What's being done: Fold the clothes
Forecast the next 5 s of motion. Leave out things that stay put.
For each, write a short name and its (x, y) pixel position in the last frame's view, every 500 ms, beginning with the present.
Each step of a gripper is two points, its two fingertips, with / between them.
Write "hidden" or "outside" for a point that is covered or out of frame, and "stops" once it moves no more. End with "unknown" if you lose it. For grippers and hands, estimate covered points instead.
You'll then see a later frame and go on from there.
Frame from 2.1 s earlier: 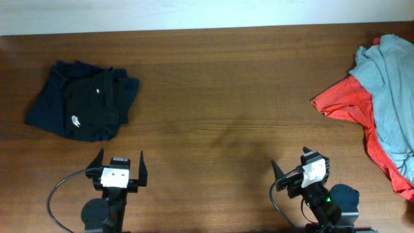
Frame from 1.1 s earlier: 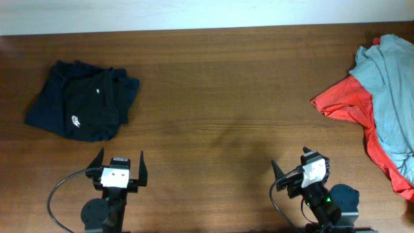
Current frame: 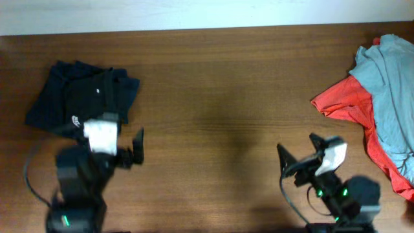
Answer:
light blue t-shirt: (395, 100) (395, 100) (395, 100) (395, 101) (395, 101) (395, 102) (393, 93) (390, 84) (317, 91) (233, 103) (205, 108)
robot's left gripper: (103, 123)/(140, 127) (120, 104)/(151, 105) (127, 104)/(156, 104) (127, 101)/(156, 102) (122, 105)/(152, 105) (121, 106)/(152, 106) (122, 111)/(152, 110) (120, 107)/(151, 107) (92, 50)/(132, 55) (61, 40)/(110, 45) (56, 42)/(106, 46)
robot's right gripper: (280, 143)/(311, 133) (268, 119)/(292, 119) (387, 102)/(410, 131) outside outside outside outside outside (288, 70)/(288, 70) (147, 111)/(147, 111) (190, 69)/(190, 68)

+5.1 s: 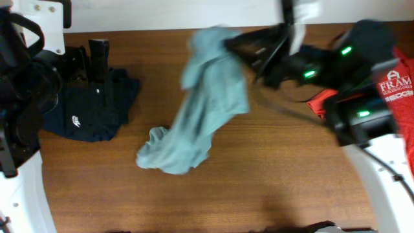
light blue t-shirt: (200, 109) (248, 120) (260, 123) (261, 123) (262, 122) (263, 122) (252, 119) (239, 115) (228, 112) stops
robot's left gripper: (56, 42)/(106, 45) (61, 53)/(109, 56) (130, 91)/(158, 97) (179, 138)/(199, 152) (183, 150)/(196, 161) (180, 142)/(180, 142) (137, 67)/(140, 68) (126, 61)/(155, 67) (141, 111)/(160, 116) (146, 114)/(160, 118) (156, 117)/(156, 117)
robot's right gripper: (226, 43)/(226, 43) (321, 66)/(323, 68) (334, 79)/(350, 92) (333, 80)/(351, 93) (333, 80)/(351, 93) (333, 82)/(350, 95) (332, 84)/(350, 97) (315, 88)/(335, 99) (307, 95)/(328, 106) stops

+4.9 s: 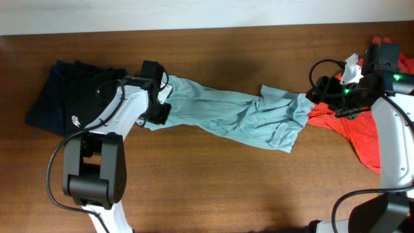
light blue t-shirt: (228, 112) (225, 115) (222, 115) (219, 115) (218, 115) (218, 115) (220, 106) (221, 98) (219, 108) (214, 126) (218, 120)
robot's left gripper: (154, 117)/(158, 119) (145, 89)/(145, 89) (140, 71)/(140, 71) (140, 73)/(140, 73) (146, 74)/(146, 74) (146, 75)/(146, 75) (145, 73)/(145, 73) (126, 41)/(126, 41) (92, 68)/(92, 68) (79, 76)/(79, 76) (133, 32)/(133, 32)
robot's right gripper: (307, 95)/(328, 106) (307, 96)/(328, 106) (287, 111)/(306, 118) (238, 95)/(255, 97) (224, 100)/(238, 108) (231, 101)/(238, 106) (255, 103)/(255, 103) (319, 69)/(319, 69) (353, 81)/(354, 81) (363, 88)/(363, 88) (327, 68)/(327, 68)

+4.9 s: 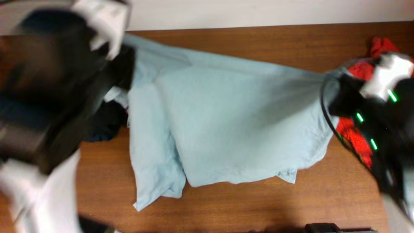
red printed t-shirt: (376, 110) (376, 110) (378, 110) (380, 110) (382, 110) (386, 110) (386, 110) (388, 110) (390, 111) stops
robot's left gripper: (119, 38)/(119, 38) (143, 33)/(166, 41) (91, 49)/(129, 57) (41, 68)/(88, 65) (44, 68)/(90, 65) (45, 68)/(90, 64) (45, 68)/(90, 65) (44, 68)/(90, 65) (42, 68)/(89, 65) (65, 81)/(100, 79) (113, 118)/(140, 117)
robot's right gripper: (339, 75)/(339, 75) (291, 59)/(315, 65) (340, 95)/(342, 97) (323, 119)/(324, 119) (348, 119)/(348, 119) (404, 119)/(404, 119) (362, 91)/(363, 91) (342, 116)/(342, 116) (385, 144)/(386, 144) (380, 91)/(381, 92) (301, 100)/(319, 108)

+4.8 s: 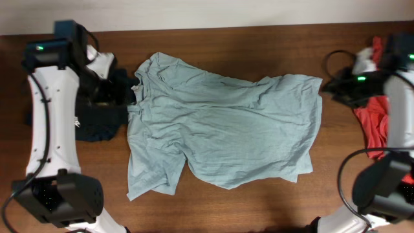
light blue t-shirt: (215, 125) (215, 125) (215, 125) (218, 123) (221, 121) (223, 120) (221, 113) (218, 107) (213, 104) (211, 101) (212, 100)
robot's left gripper: (101, 104)/(130, 102) (131, 117)/(150, 116) (162, 109)/(175, 111) (164, 109)/(177, 111) (166, 98)/(186, 101) (166, 85)/(182, 87) (169, 95)/(181, 96) (167, 65)/(175, 64) (153, 60)/(170, 56) (143, 39)/(162, 38) (155, 47)/(176, 51)
robot's right gripper: (322, 90)/(333, 97) (304, 106)/(307, 107) (293, 94)/(293, 94) (289, 85)/(289, 85) (309, 71)/(309, 72) (326, 57)/(333, 64) (309, 69)/(318, 76) (291, 72)/(303, 79) (295, 98)/(296, 99) (285, 108)/(285, 108) (307, 86)/(308, 87)

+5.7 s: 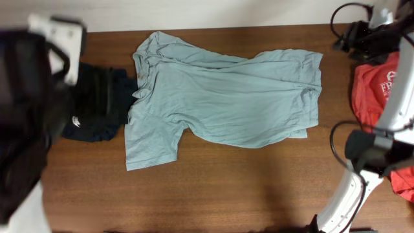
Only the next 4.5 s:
robot's left gripper: (62, 71)/(105, 75) (100, 111)/(133, 114) (123, 130)/(153, 133) (129, 133)/(157, 136) (129, 133)/(157, 136) (129, 131)/(157, 134) (129, 131)/(157, 134) (132, 135)/(160, 138) (139, 167)/(167, 165) (150, 163)/(155, 163)
robot's right gripper: (332, 46)/(349, 54) (297, 71)/(328, 74) (290, 135)/(310, 142) (293, 135)/(306, 144) (299, 138)/(303, 141) (300, 133)/(311, 141) (312, 142)/(312, 142) (336, 137)/(337, 137) stops

